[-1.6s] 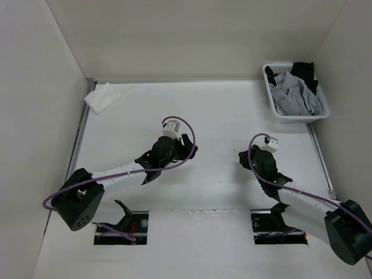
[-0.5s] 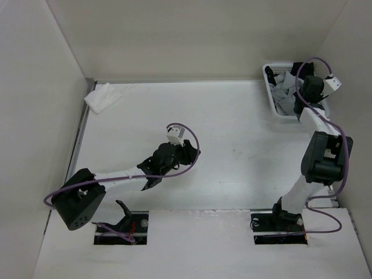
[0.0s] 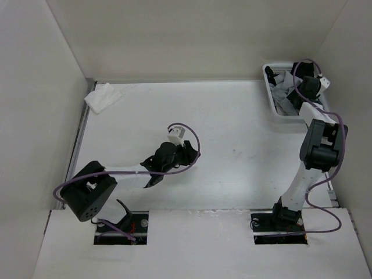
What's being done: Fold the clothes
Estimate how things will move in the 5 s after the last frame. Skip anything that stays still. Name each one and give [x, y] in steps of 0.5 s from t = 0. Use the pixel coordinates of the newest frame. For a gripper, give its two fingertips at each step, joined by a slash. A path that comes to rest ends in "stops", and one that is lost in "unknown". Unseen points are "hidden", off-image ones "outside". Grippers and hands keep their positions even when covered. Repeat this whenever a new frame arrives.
gray tank top: [294, 95] [286, 99] [278, 103] [245, 119] [213, 133] [212, 131] [211, 129] [208, 127] [201, 133] [199, 149] [198, 160]
robot's left gripper: [193, 152]/[200, 153] [193, 151]/[199, 152] [185, 141]/[191, 141] [162, 131]/[168, 130] [171, 147]/[178, 146] [187, 170]/[194, 171] [193, 176]/[199, 175] [186, 171]/[187, 171] [158, 148]/[159, 147] [150, 146]/[151, 145] [137, 143]/[138, 142]
robot's right gripper: [294, 97]/[300, 103] [306, 90]/[306, 90] [316, 68]/[316, 68] [243, 55]/[243, 55] [217, 61]/[220, 62] [231, 111]/[231, 111] [231, 134]/[231, 134] [237, 146]/[241, 148] [227, 142]/[232, 144] [233, 127]/[233, 127] [221, 148]/[229, 149]

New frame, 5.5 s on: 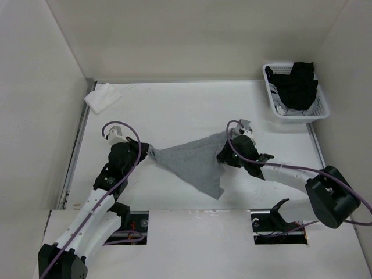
gray tank top: [198, 160] [198, 160] [200, 176] [197, 162] [196, 155] [196, 155] [196, 155] [196, 155] [197, 154] [207, 140] [180, 124]
robot's left gripper: [146, 144]/[147, 144] [150, 145]/[151, 144] [140, 131]/[141, 130] [137, 133]/[138, 132] [139, 145]/[140, 144] [141, 146]/[142, 145] [142, 147]/[143, 146] [142, 147]/[143, 146] [142, 147]/[143, 146] [100, 98]/[100, 97] [45, 89]/[46, 89]
robot's right gripper: [218, 156]/[226, 159] [212, 156]/[212, 156] [230, 156]/[230, 156] [220, 127]/[220, 127] [209, 160]/[209, 160] [209, 172]/[212, 173] [210, 174]/[212, 174] [209, 170]/[210, 171] [211, 167]/[211, 167] [293, 90]/[293, 90] [296, 64]/[296, 64]

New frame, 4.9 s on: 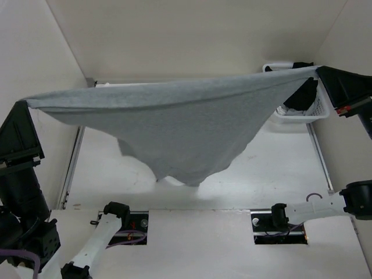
gray tank top: [180, 119] [179, 139] [181, 66] [182, 89] [184, 119] [185, 146] [185, 121] [186, 117] stops
robot's left gripper: [24, 97]/[24, 97] [108, 69]/[109, 68] [97, 20]/[98, 19] [107, 69]/[108, 68] [125, 148]/[127, 147] [133, 148]/[134, 147] [137, 81]/[139, 78] [138, 135]/[143, 129] [138, 141]/[141, 136] [139, 137]/[140, 135] [139, 137]/[140, 135]
robot's right gripper: [320, 63]/[320, 63] [231, 50]/[231, 50] [244, 2]/[244, 2] [253, 73]/[253, 73] [232, 171]/[232, 171] [228, 165]/[228, 165] [231, 80]/[231, 80] [228, 122]/[228, 122] [229, 140]/[233, 142] [228, 145]/[232, 149] [228, 143]/[228, 143]

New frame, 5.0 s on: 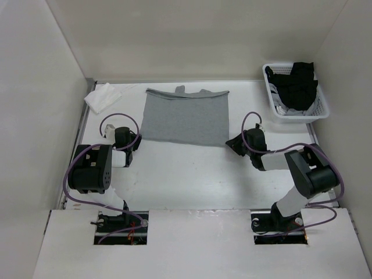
gray tank top: [186, 117] [186, 121] [184, 151] [185, 155] [188, 139] [189, 136] [190, 140] [191, 142] [195, 143] [218, 144] [204, 143]
robot's left gripper: [139, 137]/[140, 135] [136, 130]/[136, 128] [100, 116]/[101, 115] [130, 124]/[131, 122] [140, 100]/[140, 99] [137, 129]/[137, 128] [138, 150]/[139, 148] [148, 140]/[151, 137] [159, 141]/[162, 139] [177, 147]/[180, 146] [159, 142]/[162, 140]
robot's right gripper: [227, 142]/[229, 144] [231, 137]/[231, 137] [270, 124]/[270, 124] [238, 120]/[238, 120] [236, 97]/[236, 97] [239, 129]/[239, 129] [241, 153]/[241, 153] [236, 147]/[241, 151] [242, 144]/[242, 144] [248, 126]/[248, 126] [196, 132]/[196, 132]

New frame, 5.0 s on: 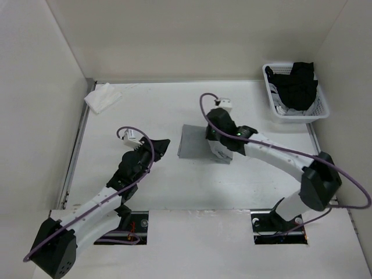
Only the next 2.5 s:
robot's left gripper: [166, 141]/[168, 139] [156, 145]/[158, 142] [184, 146]/[187, 145] [177, 150]/[180, 148] [157, 140]/[165, 137] [142, 148]/[151, 143]
robot's right gripper: [208, 130]/[208, 130] [181, 140]/[186, 140] [211, 146]/[211, 146] [212, 153]/[213, 154] [235, 123]/[240, 125] [251, 132]/[257, 136]

